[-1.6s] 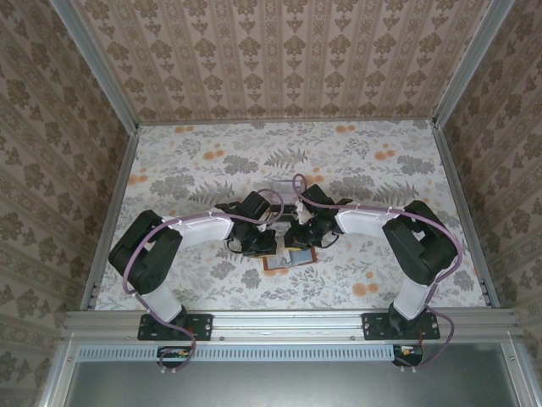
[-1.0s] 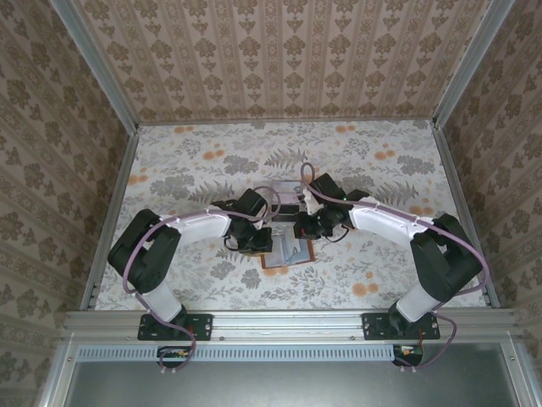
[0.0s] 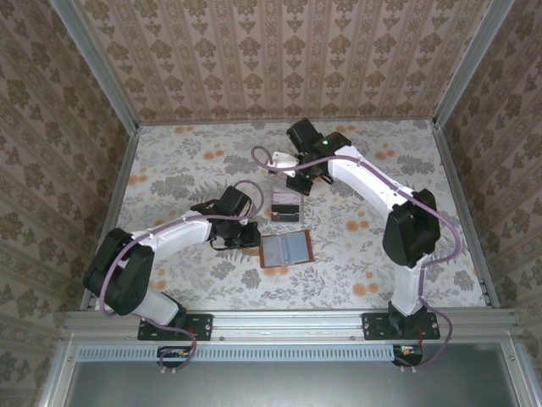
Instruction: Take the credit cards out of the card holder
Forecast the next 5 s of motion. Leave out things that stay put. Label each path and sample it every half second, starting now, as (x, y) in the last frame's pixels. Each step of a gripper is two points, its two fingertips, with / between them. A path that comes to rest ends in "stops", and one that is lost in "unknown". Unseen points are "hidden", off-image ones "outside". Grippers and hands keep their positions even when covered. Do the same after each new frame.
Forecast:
pink patterned credit card: (287, 198) (287, 198) (287, 198) (287, 194) (286, 189) (279, 198) (275, 218) (273, 234) (275, 240) (276, 247) (277, 250)
robot's left gripper: (256, 244)/(258, 243) (252, 246)/(254, 246) (251, 246)/(253, 246) (250, 247)/(253, 246) (250, 249)/(252, 248) (251, 255)/(253, 255) (254, 258)/(255, 257) (257, 253)/(258, 253) stops
robot's right gripper: (291, 185)/(291, 185) (287, 179)/(287, 178) (289, 188)/(289, 187) (290, 184)/(291, 179) (291, 180)/(293, 175) (284, 200)/(285, 199) (278, 232)/(282, 231) (268, 248)/(272, 248) (268, 254)/(275, 254) (272, 253)/(285, 251) (287, 250)/(304, 244)

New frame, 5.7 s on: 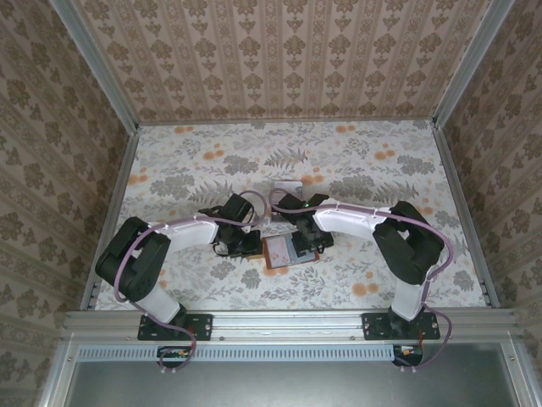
robot's left gripper: (259, 253)/(261, 253) (260, 251)/(262, 251) (275, 245)/(276, 245) (275, 250)/(275, 250) (274, 252)/(274, 252) (273, 252)/(273, 252) (271, 252)/(272, 252) (266, 252)/(268, 252) (264, 253)/(266, 253) stops
robot's right gripper: (305, 251)/(322, 245) (310, 252)/(326, 247) (306, 250)/(321, 246) (283, 248)/(289, 247) (284, 249)/(290, 249) (288, 250)/(294, 249) (284, 248)/(290, 247) (283, 248)/(288, 248) (281, 251)/(286, 251) (281, 251)/(289, 251) (280, 251)/(290, 251)

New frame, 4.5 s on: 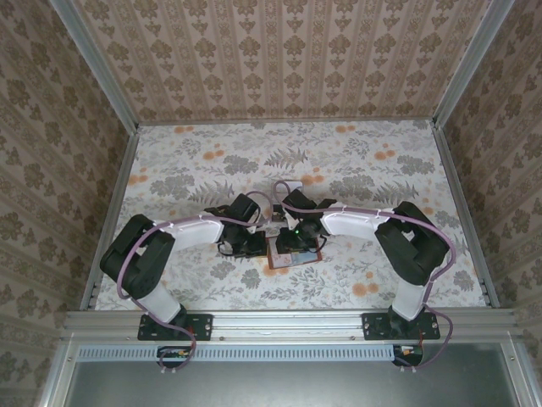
brown leather card holder: (294, 249) (295, 249) (295, 249) (294, 249) (292, 249) (291, 249) (291, 249) (291, 249) (288, 249) (283, 249) (283, 249)
robot's left gripper: (263, 254)/(265, 254) (262, 254)/(264, 254) (261, 255)/(262, 255) (259, 254)/(260, 254) (265, 247)/(267, 247) (273, 252)/(274, 252) (273, 252)/(273, 252) (272, 252)/(273, 252) (270, 251)/(270, 251) (262, 249)/(264, 249) (255, 234)/(259, 233)
robot's right gripper: (281, 251)/(289, 251) (280, 251)/(290, 251) (280, 250)/(291, 249) (281, 249)/(293, 249) (282, 247)/(292, 247) (283, 248)/(293, 248) (284, 249)/(291, 250) (285, 245)/(288, 246) (290, 243)/(290, 243) (295, 237)/(295, 237) (296, 212)/(297, 212)

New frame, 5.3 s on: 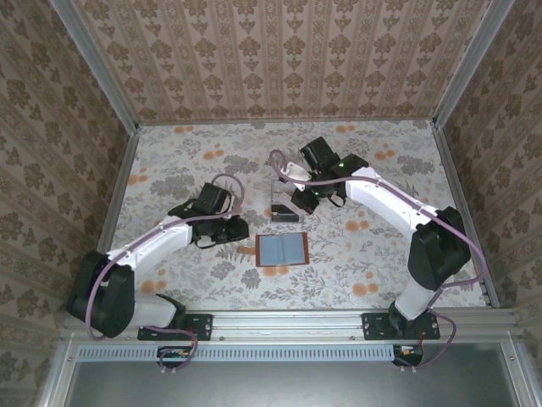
robot's left gripper: (242, 235)/(247, 234) (233, 236)/(238, 234) (229, 236)/(235, 234) (228, 238)/(234, 235) (219, 240)/(232, 236) (187, 223)/(216, 218) (157, 209)/(187, 204) (160, 194)/(190, 192) stops
robot's right gripper: (295, 201)/(295, 201) (290, 188)/(290, 188) (290, 188)/(290, 188) (290, 194)/(290, 194) (291, 197)/(292, 188) (307, 200)/(321, 174) (347, 206)/(374, 196) (356, 194)/(386, 190) (360, 188)/(389, 187) stops

